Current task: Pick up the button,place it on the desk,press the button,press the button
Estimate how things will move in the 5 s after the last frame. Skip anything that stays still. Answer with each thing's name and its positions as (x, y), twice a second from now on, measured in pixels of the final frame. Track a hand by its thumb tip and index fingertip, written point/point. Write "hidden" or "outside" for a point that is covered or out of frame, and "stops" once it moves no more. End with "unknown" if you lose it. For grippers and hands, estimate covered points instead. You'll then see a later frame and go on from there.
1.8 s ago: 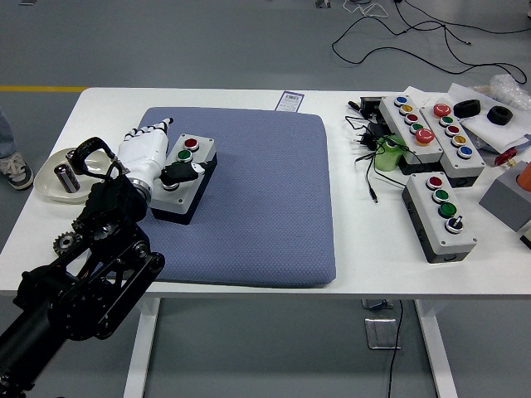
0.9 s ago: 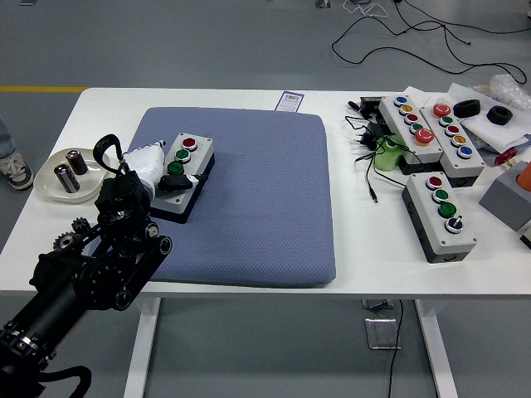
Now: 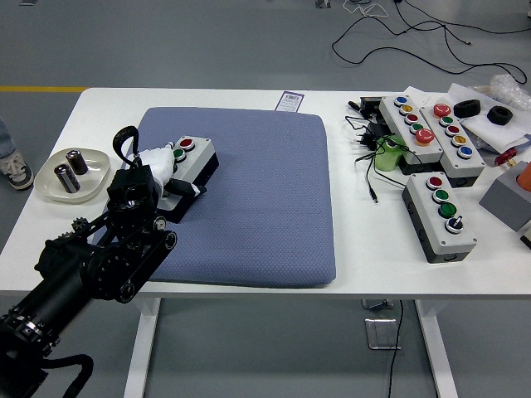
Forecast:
grey push-button box: (184, 178) (184, 181) (186, 179) (195, 175) (192, 165) (182, 180) (172, 213) stops
white and black robot hand: (205, 190)/(173, 147) (202, 196)/(171, 153) (199, 193)/(170, 153) (208, 189)/(183, 147) (200, 183)/(187, 134) (195, 195)/(188, 149) (204, 206)/(187, 179) (206, 174)/(178, 163) (201, 161)/(187, 131) (201, 181)/(187, 165) (201, 203)/(185, 192)

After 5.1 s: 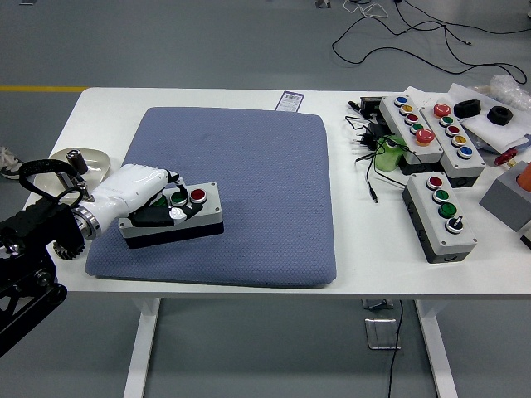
white and black robot hand: (202, 206)/(185, 196) (201, 211)/(186, 198) (195, 204)/(180, 196) (193, 205)/(178, 197) (197, 201)/(182, 191) (210, 197)/(194, 186) (212, 205)/(196, 194) (204, 187)/(187, 177) (134, 123)/(126, 111) (75, 90)/(77, 85) (60, 98)/(84, 104)

